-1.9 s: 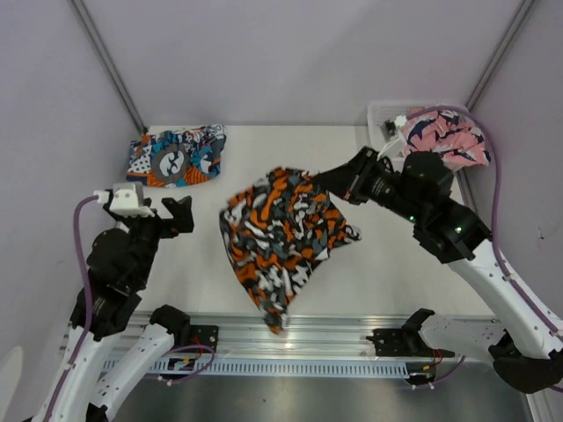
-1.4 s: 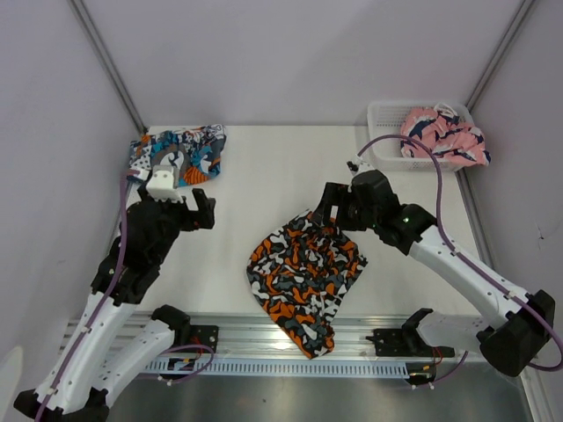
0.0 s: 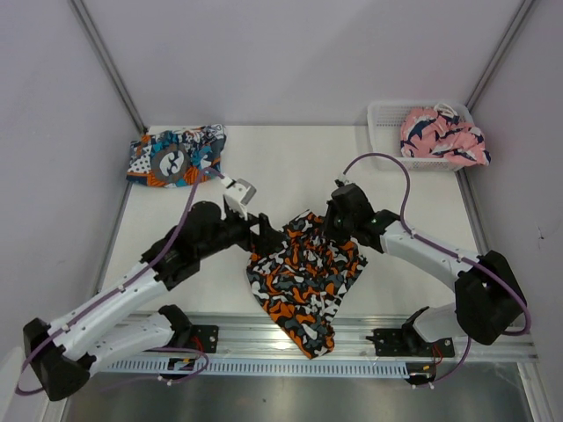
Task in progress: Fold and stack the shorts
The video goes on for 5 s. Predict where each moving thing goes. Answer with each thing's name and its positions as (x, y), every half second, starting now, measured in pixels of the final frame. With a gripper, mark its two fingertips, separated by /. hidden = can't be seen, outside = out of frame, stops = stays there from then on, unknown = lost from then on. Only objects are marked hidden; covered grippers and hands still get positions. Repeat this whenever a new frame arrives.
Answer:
orange camouflage shorts: (305, 276) (305, 275) (304, 274) (304, 274) (276, 247) (234, 238) (218, 238) (216, 237) (216, 237) (214, 237) (218, 228)
robot's left gripper: (261, 221)/(285, 236) (293, 236)/(315, 254) (285, 223)/(314, 236) (296, 227)/(296, 227) (248, 206)/(248, 206) (206, 185)/(206, 185) (183, 182)/(183, 182) (179, 184)/(179, 184) (178, 184)/(178, 184) (175, 185)/(175, 185) (166, 184)/(166, 184)
robot's right gripper: (319, 232)/(319, 232) (309, 216)/(309, 216) (301, 224)/(301, 224) (293, 220)/(306, 223) (322, 223)/(340, 224) (305, 230)/(326, 220) (290, 240)/(306, 233) (287, 230)/(295, 230) (282, 238)/(286, 243) (275, 237)/(276, 239) (299, 210)/(299, 210)

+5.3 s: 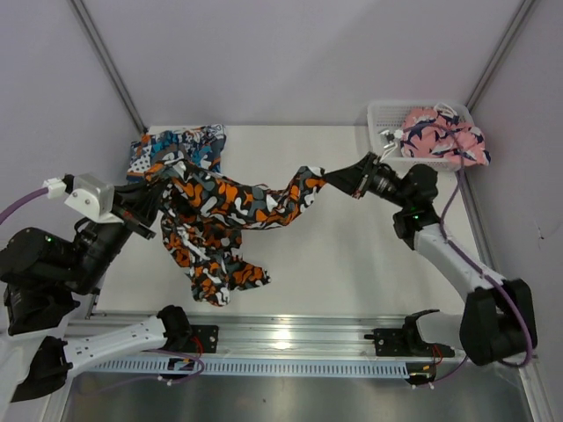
orange camouflage shorts: (222, 218) (248, 202) (250, 189) (258, 239) (276, 241) (291, 211) (296, 200) stops
robot's left gripper: (167, 175)/(167, 175) (191, 143)/(191, 143) (192, 134)/(192, 134) (142, 198)/(142, 198) (238, 131)/(238, 131) (282, 119)/(282, 119) (280, 111)/(297, 110) (250, 119)/(273, 119) (214, 160)/(240, 155) (181, 164)/(204, 153) (174, 161)/(195, 147)
robot's right gripper: (324, 175)/(324, 175) (375, 158)/(375, 158) (399, 147)/(399, 147) (423, 214)/(423, 214) (395, 159)/(395, 159) (393, 183)/(393, 183) (400, 172)/(408, 181) (339, 190)/(359, 194) (252, 257)/(272, 247) (216, 279)/(232, 267) (216, 275)/(225, 269)

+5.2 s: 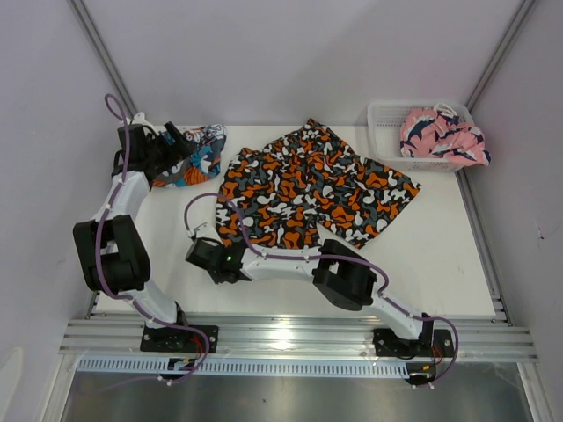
orange camouflage shorts: (298, 202) (308, 209) (313, 216) (312, 222) (312, 222) (300, 227) (278, 236) (278, 231) (291, 222) (306, 213) (314, 198)
robot's left gripper: (175, 160)/(196, 147) (204, 166)/(225, 155) (220, 196)/(242, 185) (228, 192)/(243, 183) (241, 191)/(247, 188) (228, 192)/(228, 192) (189, 193)/(189, 193) (190, 186)/(190, 186) (207, 161)/(207, 161) (217, 160)/(217, 160) (229, 138)/(229, 138)
robot's right gripper: (222, 272)/(222, 271) (261, 292)/(261, 292) (267, 312)/(267, 312) (266, 323)/(266, 323) (266, 322)/(266, 322) (254, 327)/(254, 327) (227, 343)/(227, 343) (278, 268)/(278, 268) (335, 211)/(335, 211) (360, 183)/(360, 183) (373, 167)/(373, 167)

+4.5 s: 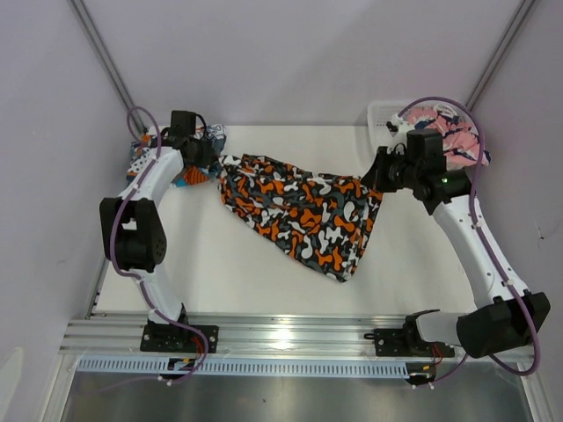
orange camouflage shorts: (308, 212) (314, 198) (321, 189) (326, 183) (324, 184) (324, 185) (324, 185) (325, 191) (327, 207) (325, 231) (327, 238)
robot's left gripper: (217, 158)/(217, 158) (230, 138)/(230, 138) (244, 132)/(244, 132) (261, 131)/(260, 107) (237, 122)/(245, 98) (230, 156)/(248, 137) (244, 175)/(261, 159) (252, 173)/(268, 157) (246, 189)/(262, 172) (240, 209)/(256, 192) (250, 208)/(262, 190)
robot's right gripper: (362, 181)/(362, 181) (374, 166)/(374, 166) (386, 164)/(386, 164) (393, 167)/(395, 168) (394, 165)/(409, 172) (337, 196)/(354, 195) (314, 223)/(332, 215) (318, 228)/(322, 225) (314, 253)/(314, 253) (313, 279)/(313, 279) (312, 287)/(312, 287)

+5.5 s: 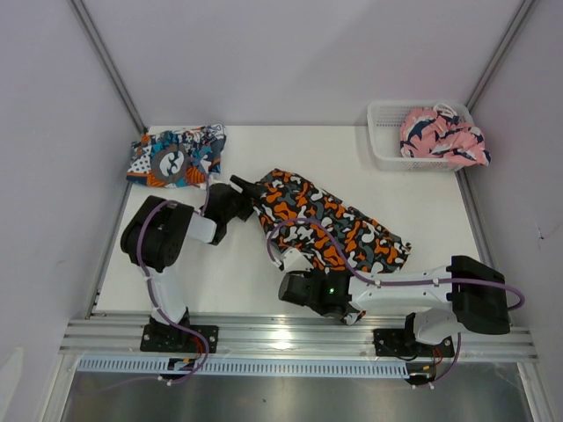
orange camouflage shorts: (329, 243) (332, 243) (319, 229) (305, 229) (296, 238) (290, 244) (290, 243) (290, 242) (292, 244) (295, 246) (300, 247)
robot's left gripper: (258, 203)/(266, 187) (265, 195)/(265, 195) (239, 188)/(239, 188) (210, 209)/(210, 209) (205, 235)/(205, 235) (199, 253)/(215, 234) (197, 257)/(212, 237) (204, 246)/(220, 228) (206, 239)/(209, 235) (218, 214)/(218, 214) (261, 224)/(261, 224)
robot's right gripper: (314, 289)/(314, 289) (316, 291)/(316, 291) (318, 283)/(318, 283) (309, 290)/(318, 281) (294, 251)/(304, 247) (267, 233)/(267, 233) (276, 234)/(276, 234) (276, 234)/(276, 234) (280, 236)/(280, 236) (280, 237)/(280, 237) (268, 236)/(268, 236)

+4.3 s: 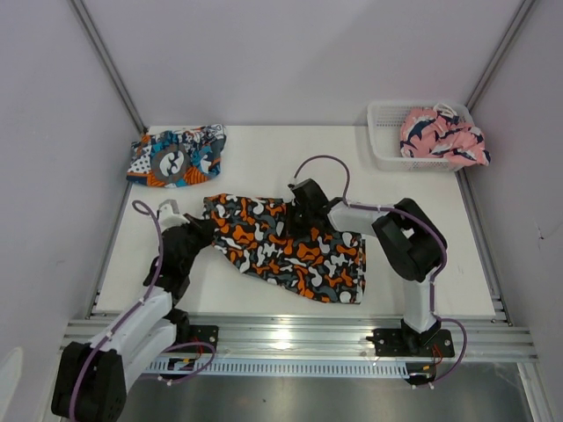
orange camouflage shorts: (294, 246) (299, 247) (305, 245) (309, 241) (310, 240) (313, 239) (317, 240) (318, 244) stops
robot's left gripper: (212, 220)/(212, 220) (247, 222)/(247, 222) (282, 224)/(282, 224) (288, 226)/(288, 226) (286, 225)/(286, 225) (295, 223)/(295, 223) (312, 225)/(312, 225) (338, 245)/(338, 245) (340, 246)/(352, 262) (312, 217)/(336, 240) (295, 231)/(320, 244)
robot's right gripper: (281, 238)/(281, 238) (273, 237)/(273, 237) (267, 235)/(268, 235) (273, 216)/(281, 219) (322, 206)/(334, 211) (352, 247)/(363, 250) (349, 251)/(355, 253) (346, 252)/(350, 253) (348, 252)/(353, 253) (355, 245)/(361, 247) (362, 220)/(371, 224)

